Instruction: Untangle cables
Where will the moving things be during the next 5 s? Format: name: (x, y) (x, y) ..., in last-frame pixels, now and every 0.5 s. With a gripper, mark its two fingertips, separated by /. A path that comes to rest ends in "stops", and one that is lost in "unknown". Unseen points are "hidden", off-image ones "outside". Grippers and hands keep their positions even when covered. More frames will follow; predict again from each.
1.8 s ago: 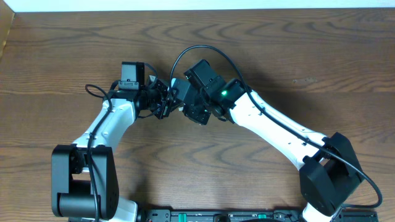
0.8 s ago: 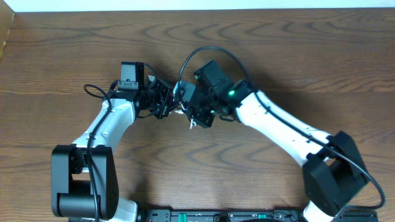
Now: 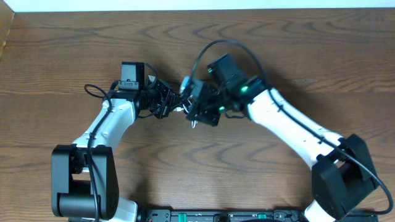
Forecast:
black cable: (184, 100) (184, 100) (184, 100) (184, 101) (185, 101) (186, 100) (188, 93) (193, 89) (208, 95) (223, 102) (226, 96)
white cable: (189, 113) (189, 113) (190, 113) (191, 113) (192, 113) (189, 111) (187, 106) (187, 104) (195, 112) (202, 121) hidden
robot's left gripper: (184, 98)/(184, 97) (184, 98)/(184, 97) (183, 99)/(184, 98) (182, 100)/(183, 99) (182, 100)/(182, 99) (179, 100)/(180, 99) (178, 100)/(179, 99) (178, 93)/(179, 92) (168, 93)/(169, 93) (205, 106)/(206, 106) (207, 99)/(208, 100)
robot's right gripper: (187, 118)/(190, 112) (185, 119)/(190, 107) (186, 117)/(188, 113) (185, 117)/(185, 117) (189, 112)/(189, 112) (200, 113)/(200, 113) (195, 106)/(198, 103) (235, 89)/(235, 89) (271, 83)/(271, 83) (289, 86)/(289, 86) (276, 83)/(276, 83)

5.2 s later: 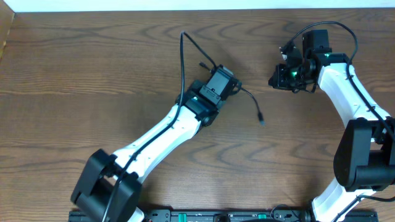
black cable: (227, 94) (219, 87) (210, 80) (214, 82) (226, 89) (231, 99) (230, 101) (229, 101) stops
white cable: hidden hidden (202, 90) (210, 96) (222, 105) (230, 116) (232, 118) (233, 117) (236, 116) stops
robot's left gripper: (202, 87)/(203, 88) (164, 44)/(165, 44) (198, 66)/(199, 67) (232, 99)/(232, 100) (246, 109)/(252, 119) (228, 108)/(234, 111) (229, 116)/(235, 118) (232, 117)/(239, 118) (235, 118)/(237, 118) stops
robot's right gripper: (270, 82)/(270, 82) (270, 82)/(270, 82) (270, 82)/(270, 82) (274, 82)/(274, 82) (277, 83)/(279, 84) (266, 87)/(271, 87) (253, 97)/(259, 96) (251, 100)/(259, 100) (247, 102)/(257, 101) (242, 113)/(251, 111) (241, 112)/(250, 109)

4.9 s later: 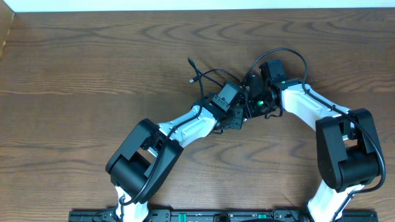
black cable: (227, 99) (226, 97) (225, 96) (226, 104) (228, 113) (229, 115) (229, 115) (229, 115) (229, 115) (226, 115) (226, 113)
robot's left gripper: (236, 118)/(237, 118) (236, 114)/(237, 115) (238, 106)/(239, 106) (233, 85)/(234, 85) (197, 64)/(199, 64) (209, 95)/(220, 96) (226, 112)/(240, 116) (227, 108)/(244, 114) (230, 112)/(246, 119) (234, 113)/(236, 113) (236, 109)/(237, 110)
robot's right gripper: (239, 113)/(248, 111) (242, 111)/(254, 107) (244, 109)/(256, 105) (243, 109)/(256, 105) (246, 107)/(259, 103) (243, 111)/(258, 108) (242, 111)/(257, 108) (241, 111)/(257, 107) (241, 111)/(257, 107) (241, 111)/(257, 107) (235, 111)/(252, 106)

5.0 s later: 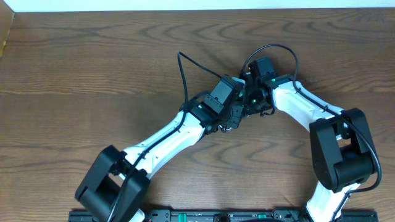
black cable: (226, 113) (227, 113) (220, 111) (211, 96) hidden hidden (218, 120) (217, 118) stops
white cable: (230, 115) (235, 126) (224, 129) (209, 117) (201, 120) (198, 127) stops
robot's left gripper: (236, 109)/(237, 110) (239, 94)/(241, 94) (227, 100)/(228, 101) (193, 70)/(194, 70) (211, 88)/(213, 88) (228, 106)/(242, 116) (204, 103)/(210, 104) (166, 122)/(169, 121) (169, 130)/(175, 128) (174, 133)/(179, 130) (176, 136)/(181, 133)
robot's right gripper: (235, 111)/(252, 106) (235, 110)/(254, 104) (241, 108)/(261, 102) (251, 106)/(274, 101) (267, 101)/(295, 101) (275, 99)/(303, 102) (272, 99)/(299, 102) (273, 101)/(282, 101) (248, 93)/(260, 92) (227, 104)/(239, 100) (220, 110)/(232, 105)

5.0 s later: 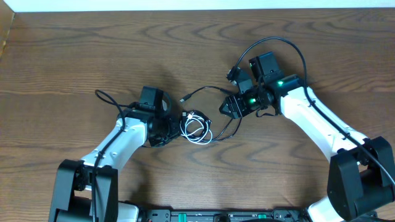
black cable: (216, 116) (216, 116) (216, 116) (213, 113) (210, 110) stops
white cable: (196, 128) (196, 128) (196, 131) (190, 122) (185, 113) (185, 113) (185, 113) (183, 112) (180, 118) stops
robot's left gripper: (176, 136)/(181, 133) (177, 133)/(182, 130) (179, 133)/(180, 132) (176, 101)/(177, 101) (174, 92)/(175, 92) (137, 100)/(140, 98) (136, 101)/(141, 97) (136, 101)/(143, 95) (145, 95)/(155, 89) (144, 98)/(154, 91) (154, 117)/(168, 111)
robot's right gripper: (220, 110)/(232, 105) (220, 111)/(231, 106) (221, 113)/(232, 108) (224, 111)/(225, 111) (213, 105)/(218, 103) (180, 112)/(188, 107) (170, 132)/(177, 127) (172, 123)/(172, 123) (165, 96)/(165, 96) (180, 106)/(189, 100) (190, 111)/(206, 106)

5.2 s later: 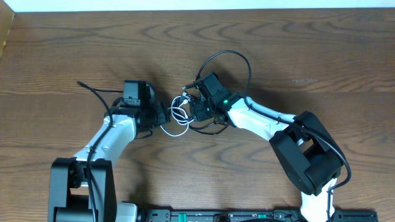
white cable: (179, 116) (179, 116) (178, 114) (176, 109) (175, 107) (175, 108) (174, 107) (173, 107) (175, 108) (176, 107) (181, 106)
robot's left gripper: (155, 119)/(169, 114) (151, 121)/(165, 118) (152, 115)/(163, 112) (155, 108)/(156, 107) (152, 108)/(153, 108) (155, 114)/(156, 114) (151, 99)/(152, 98) (154, 104)/(155, 103) (157, 105)/(158, 104) (153, 109)/(162, 99) (161, 101)/(173, 92)
robot's right gripper: (191, 111)/(207, 106) (195, 106)/(211, 102) (191, 103)/(209, 98) (189, 105)/(205, 99) (196, 102)/(196, 102) (197, 101)/(197, 101) (191, 93)/(192, 93) (180, 107)/(188, 102) (181, 113)/(187, 108) (184, 107)/(184, 107) (179, 86)/(179, 86)

